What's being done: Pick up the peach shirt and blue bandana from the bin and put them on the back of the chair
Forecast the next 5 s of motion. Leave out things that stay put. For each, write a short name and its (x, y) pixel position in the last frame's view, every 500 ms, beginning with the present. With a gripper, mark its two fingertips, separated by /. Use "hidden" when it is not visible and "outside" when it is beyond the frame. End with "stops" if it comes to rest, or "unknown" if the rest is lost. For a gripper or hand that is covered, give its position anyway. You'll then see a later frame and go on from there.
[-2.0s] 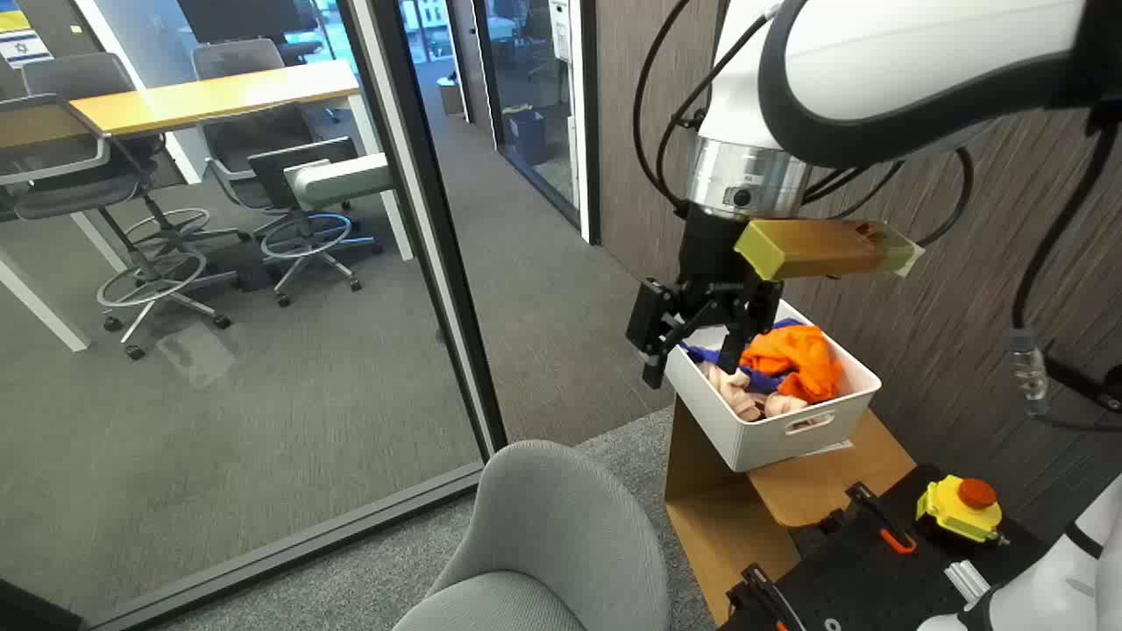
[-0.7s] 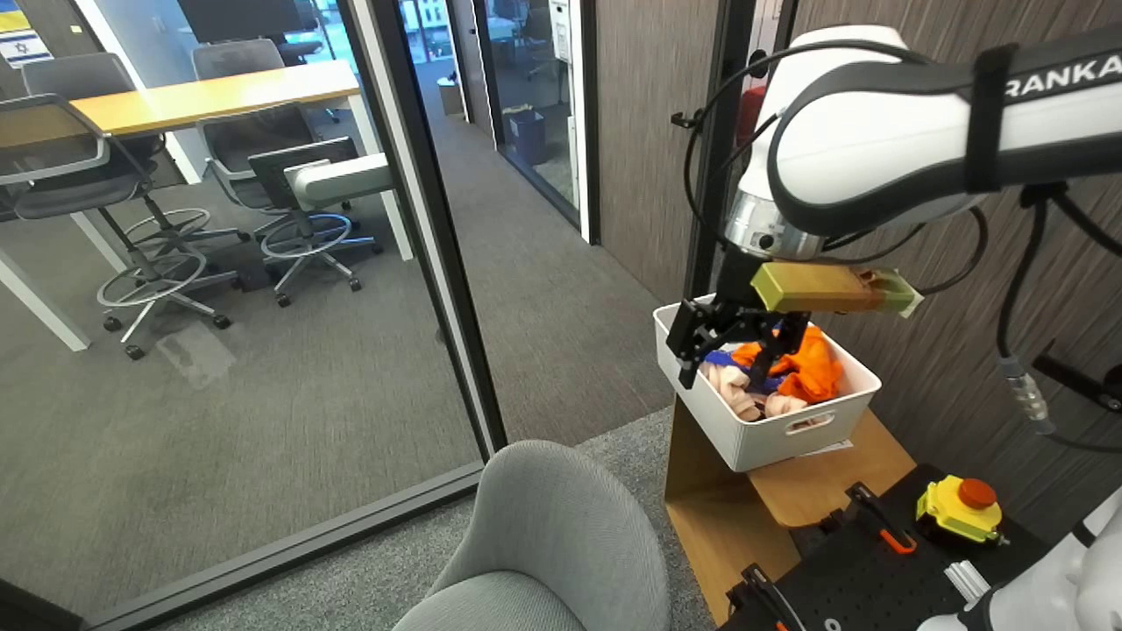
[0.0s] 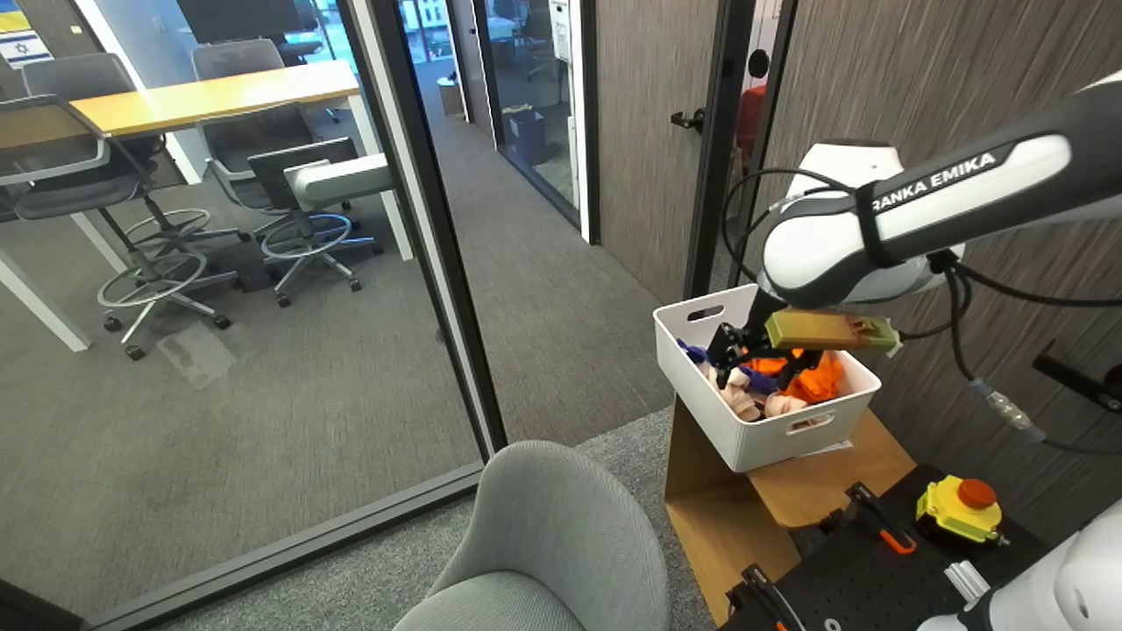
gripper: (779, 386)/(723, 386) (774, 400)/(723, 403) (776, 395)/(728, 397) (776, 388)/(728, 386) (762, 392)/(714, 386) (759, 391)/(712, 382) (765, 393)/(719, 381) (763, 399)/(718, 387) (763, 398)/(718, 386) (763, 398)/(718, 386) (753, 399)/(727, 392)

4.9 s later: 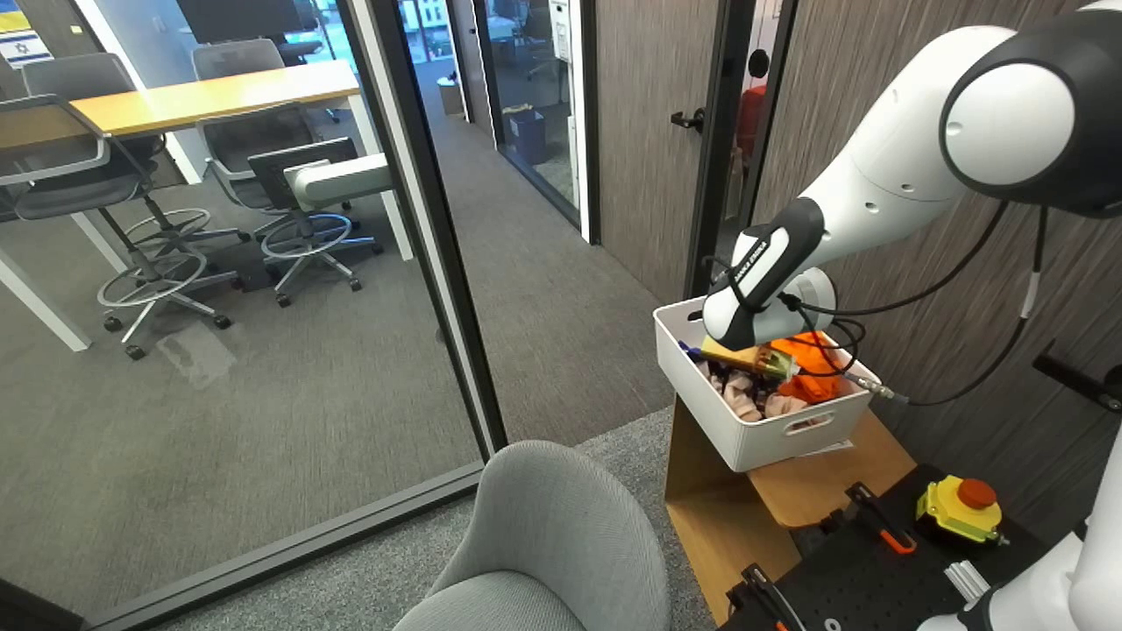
peach shirt: (749, 398) (747, 398) (745, 394) (739, 384) (716, 357) (666, 342) (611, 375) (579, 383) (593, 364) (619, 361) (630, 400)
blue bandana: (743, 375) (745, 375) (746, 372) (746, 365) (730, 344) (706, 333) (679, 359) (645, 386) (633, 393) (655, 390) (652, 423)
orange cloth: (801, 368) (801, 368) (802, 369) (802, 372) (782, 377) (773, 389) stops
gripper: (754, 399)/(726, 392) (742, 397)/(737, 396) (736, 397)/(731, 395) (727, 372)/(722, 370) (712, 326)/(708, 325) (673, 293)/(668, 292) (603, 313)/(597, 314) (571, 328)/(565, 329) (602, 275)/(597, 276) (626, 290)/(622, 291) (636, 349)/(631, 351)

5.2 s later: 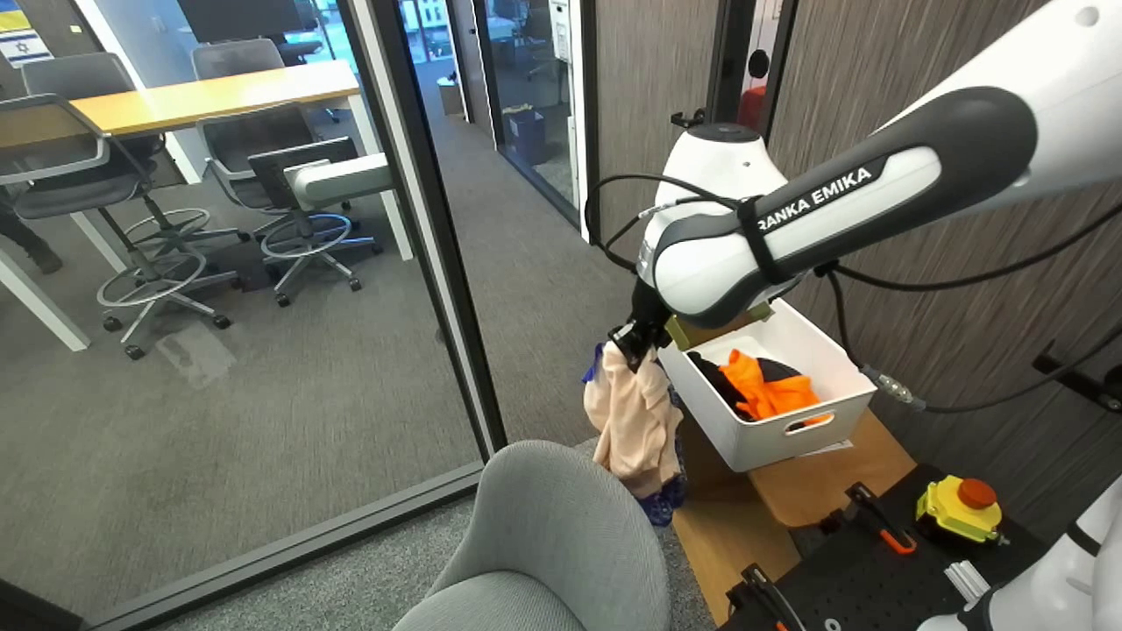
peach shirt: (633, 419) (623, 448) (612, 489) (606, 510) (600, 531) (600, 537) (599, 543) (598, 552) stops
blue bandana: (649, 440) (635, 457) (617, 482) (611, 497) (605, 512) (605, 513) (604, 516) (601, 529) stops
gripper: (638, 365)/(634, 367) (620, 404)/(615, 407) (572, 469)/(568, 473) (544, 574)/(541, 580) (563, 568)/(559, 573) (566, 541)/(562, 546) (572, 537)/(568, 542) (590, 525)/(565, 556) (604, 506)/(566, 552) (659, 468)/(622, 516) (732, 432)/(695, 486)

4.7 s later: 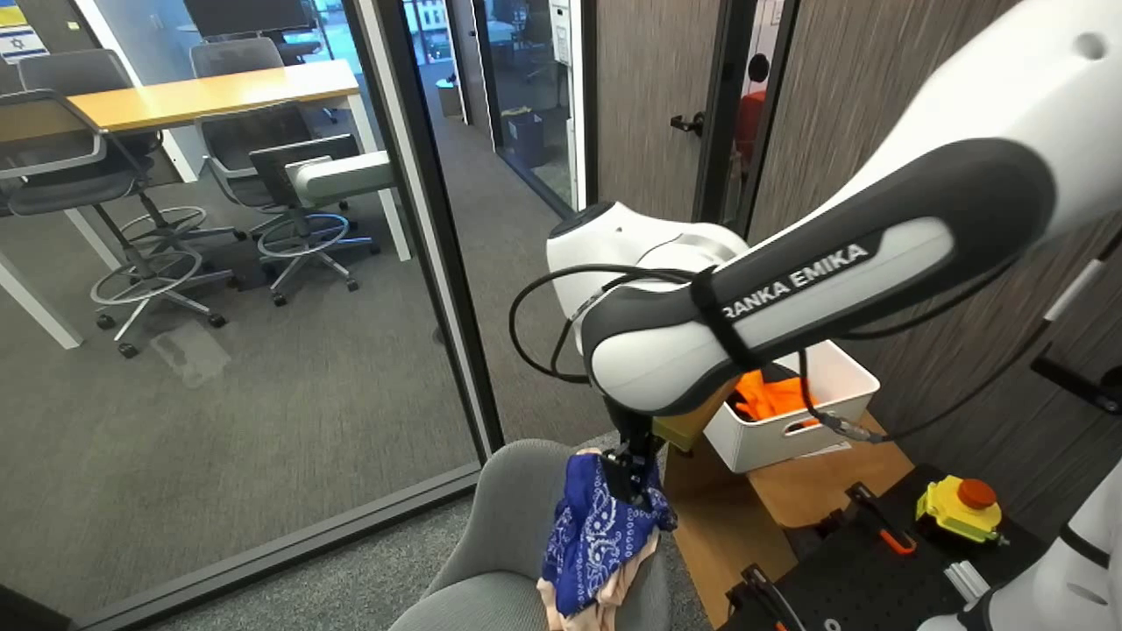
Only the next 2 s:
gripper: (682, 455)/(646, 505) (764, 420)/(727, 474) (877, 391)/(835, 434) (925, 391)/(874, 431) (929, 389)/(876, 427)

